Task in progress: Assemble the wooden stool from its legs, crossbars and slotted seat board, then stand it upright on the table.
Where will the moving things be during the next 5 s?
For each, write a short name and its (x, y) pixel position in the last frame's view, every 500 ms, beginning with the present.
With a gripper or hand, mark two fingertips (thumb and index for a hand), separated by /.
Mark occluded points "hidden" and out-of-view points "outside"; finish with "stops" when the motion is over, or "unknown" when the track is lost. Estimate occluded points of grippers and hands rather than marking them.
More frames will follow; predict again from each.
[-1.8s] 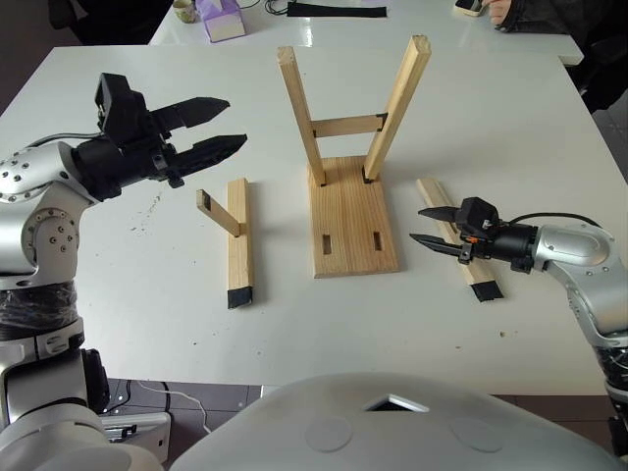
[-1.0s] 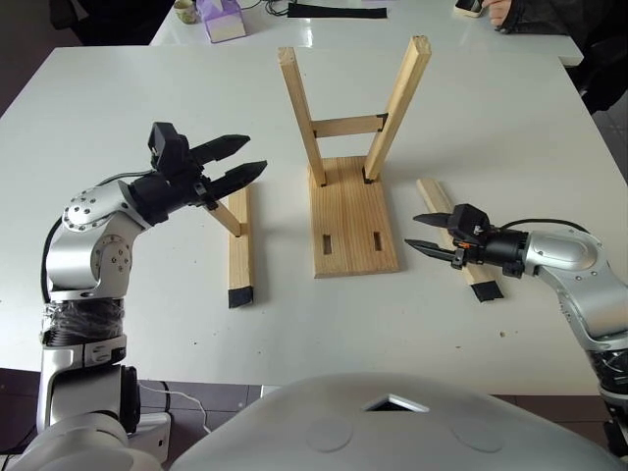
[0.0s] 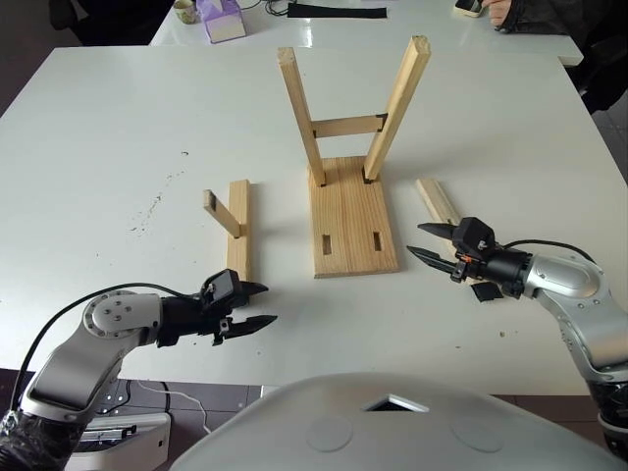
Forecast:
wooden leg with attached crossbar: (235, 238) (230, 234) (233, 231) (235, 229) (238, 227) (182, 10) (373, 47) (394, 73) (403, 93) (409, 82) (414, 105)
left gripper: (269, 288)/(278, 317) (222, 238)/(232, 270) (222, 239)/(236, 264) (222, 240)/(239, 258) (222, 240)/(243, 252) (173, 26)/(210, 35) (328, 83)/(359, 123) (338, 117)/(364, 161) (345, 137)/(365, 182) (343, 140)/(358, 182) (326, 140)/(339, 179)
right gripper: (417, 226)/(406, 246) (422, 234)/(410, 254) (428, 231)/(416, 251) (434, 228)/(421, 248) (441, 226)/(427, 244) (454, 145)/(438, 170) (415, 75)/(411, 133) (402, 63)/(405, 123) (397, 73)/(404, 129) (405, 75)/(407, 115) (412, 102)/(411, 133)

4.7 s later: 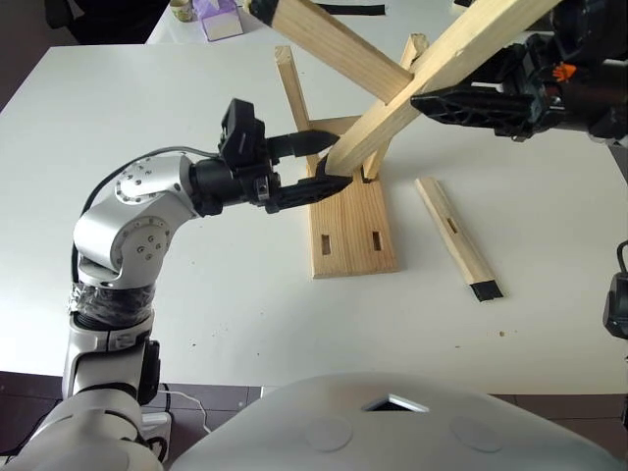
wooden seat board with two legs and crossbar: (352, 172) (352, 170) (351, 168) (351, 166) (354, 166) (359, 167) (347, 176) (330, 187) (337, 179) stops
wooden leg with attached crossbar: (412, 71) (415, 129) (419, 187) (425, 201) (426, 197) (423, 201) (406, 212) (386, 225) (391, 217) stops
left gripper: (341, 138)/(353, 180) (316, 141)/(330, 179) (291, 144)/(306, 178) (282, 145)/(297, 178) (286, 147)/(300, 180) (290, 150)/(304, 185) (287, 148)/(302, 181) (282, 143)/(297, 176) (278, 139)/(296, 171) (232, 130)/(259, 157) (213, 109)/(245, 130)
right gripper: (410, 67)/(410, 100) (413, 125)/(412, 155) (415, 183)/(414, 210) (420, 197)/(419, 223) (421, 193)/(420, 218) (420, 197)/(417, 221) (407, 207)/(404, 232) (391, 220)/(387, 244) (400, 210)/(394, 242) (463, 231)/(437, 262) (474, 239)/(447, 262)

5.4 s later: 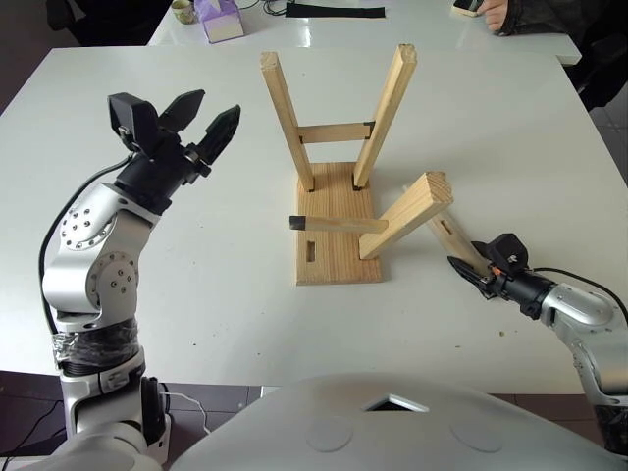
slotted wooden leg: (453, 237) (479, 141) (486, 20) (441, 36) (396, 53) (357, 69) (347, 79) (353, 77) (353, 90) (309, 31) (157, 34)
left gripper: (205, 90)/(239, 105) (213, 56)/(252, 66) (329, 0)/(372, 10) (354, 3)/(389, 39) (378, 6)/(407, 68) (399, 17)/(419, 97) (403, 54)/(413, 120) (399, 58)/(411, 114) (391, 68)/(404, 120) (329, 5)/(352, 41) (182, 5)/(209, 57)
right gripper: (471, 242)/(447, 257) (499, 151)/(473, 170) (510, 15)/(484, 66) (486, 45)/(469, 101) (463, 76)/(454, 136) (442, 101)/(442, 165) (433, 105)/(435, 168) (424, 106)/(424, 164) (426, 106)/(427, 162) (452, 70)/(462, 130) (558, 99)/(548, 137)

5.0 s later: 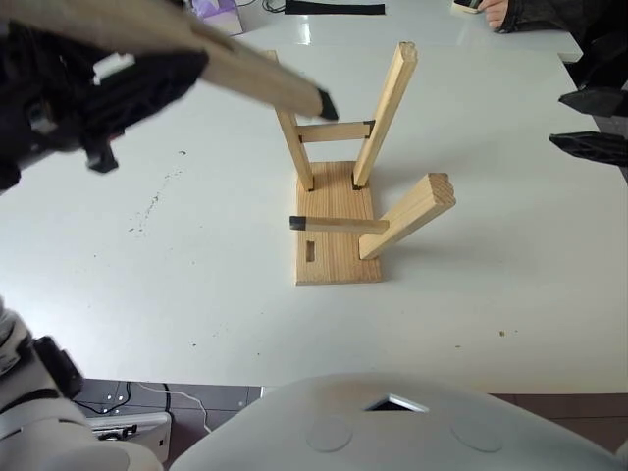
wooden seat board with two legs and crossbar: (338, 179) (338, 179) (338, 179) (335, 179) (333, 179) (333, 175) (333, 170) (336, 167) (356, 169) (365, 167) (366, 166)
wooden leg with attached crossbar: (392, 217) (392, 217) (392, 217) (388, 219) (384, 221) (383, 215) (383, 207) (389, 200) (413, 204) (424, 203) (427, 200)
slotted wooden leg: (157, 34) (184, 167) (245, 219) (253, 221) (247, 219) (250, 214) (256, 210) (265, 198) (290, 199) (305, 200) (309, 201)
left gripper: (182, 5)/(209, 57) (208, 154)/(219, 189) (262, 205)/(268, 237) (271, 209)/(275, 241) (266, 207)/(269, 240) (269, 204)/(271, 236) (276, 201)/(277, 232) (283, 190)/(284, 219) (307, 191)/(308, 219) (321, 193)/(323, 222) (323, 193)/(326, 221)
right gripper: (558, 99)/(548, 137) (555, 127)/(542, 164) (536, 125)/(524, 164) (528, 129)/(516, 168) (522, 137)/(510, 176) (519, 140)/(507, 179) (517, 141)/(503, 181) (504, 147)/(493, 186) (496, 145)/(484, 186) (492, 140)/(480, 183) (489, 135)/(478, 178)

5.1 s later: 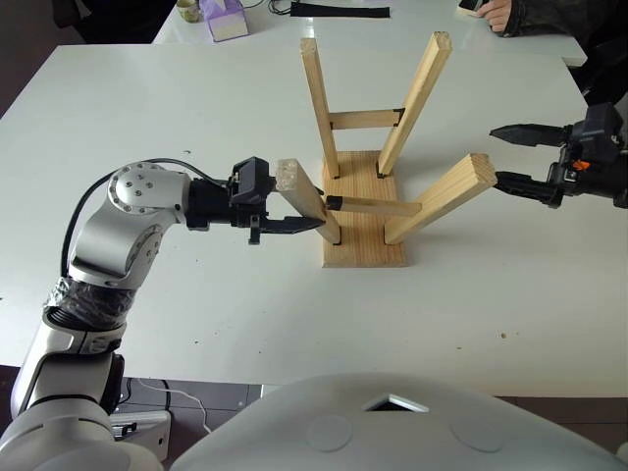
wooden seat board with two legs and crossbar: (366, 166) (367, 165) (367, 165) (369, 162) (369, 157) (368, 151) (369, 144) (368, 140) (368, 136) stops
wooden leg with attached crossbar: (427, 200) (429, 198) (429, 198) (432, 195) (430, 188) (427, 179) (425, 171) (425, 164) (426, 157) (426, 155) (426, 151)
slotted wooden leg: (308, 201) (311, 199) (311, 199) (315, 198) (317, 189) (317, 179) (320, 168) (324, 166) (328, 164) (328, 161) (329, 155)
left gripper: (323, 193)/(326, 222) (326, 191)/(329, 220) (326, 191)/(329, 220) (330, 191)/(333, 219) (330, 182)/(333, 210) (329, 172)/(333, 198) (331, 161)/(336, 186) (332, 159)/(339, 183) (334, 157)/(342, 181) (334, 153)/(343, 177) (336, 147)/(344, 170)
right gripper: (490, 132)/(478, 175) (489, 122)/(475, 163) (492, 102)/(471, 144) (506, 44)/(475, 85) (486, 57)/(457, 101) (458, 87)/(433, 136) (437, 111)/(415, 162) (425, 97)/(401, 148) (401, 71)/(373, 116) (394, 30)/(353, 50) (381, 87)/(348, 110)
human hand: (485, 4)/(476, 14) (485, 4)/(476, 15) (485, 4)/(476, 15) outside outside outside (570, 51)/(571, 82) (575, 46)/(571, 67) (579, 36)/(569, 51) outside outside

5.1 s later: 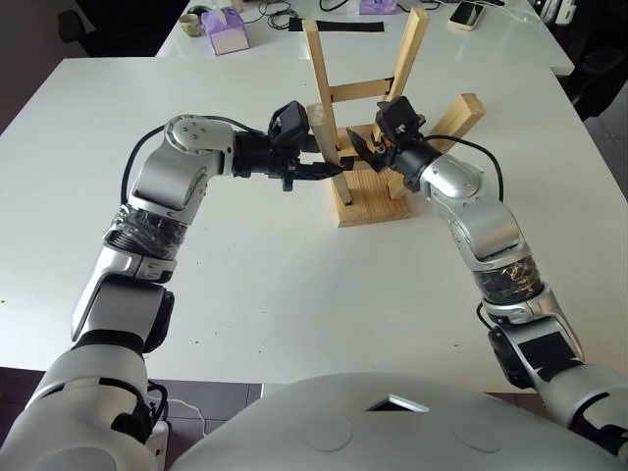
wooden seat board with two legs and crossbar: (366, 132) (368, 132) (361, 129) (353, 125) (354, 129) (349, 131) (289, 181) (290, 185) (291, 190) (301, 200) (310, 209)
wooden leg with attached crossbar: (426, 150) (426, 149) (420, 144) (410, 143) (416, 147) (411, 145) (388, 138) (394, 152) (400, 166) (403, 161) (405, 156)
slotted wooden leg: (330, 154) (336, 154) (328, 156) (316, 151) (325, 159) (321, 160) (379, 205) (370, 221) (361, 236) (395, 228) (428, 220)
left gripper: (337, 145)/(344, 169) (341, 146)/(349, 170) (334, 149)/(342, 173) (322, 146)/(331, 170) (330, 153)/(339, 177) (328, 155)/(337, 179) (359, 201)/(372, 233) (284, 208)/(298, 232) (209, 215)/(224, 231) (231, 226)/(245, 244) (254, 237)/(266, 257)
right gripper: (378, 103)/(346, 129) (366, 73)/(332, 96) outside (457, 93)/(422, 130) (579, 82)/(534, 103) (470, 93)/(430, 128) (466, 109)/(431, 136) (453, 177)/(427, 203) (440, 244)/(423, 269) (435, 247)/(422, 269) (431, 249)/(420, 269)
human hand: outside (576, 33)/(586, 41) (536, 20)/(541, 34) (551, 21)/(554, 36) (537, 18)/(542, 34) (551, 22)/(549, 39) (546, 20)/(545, 38) outside outside outside outside

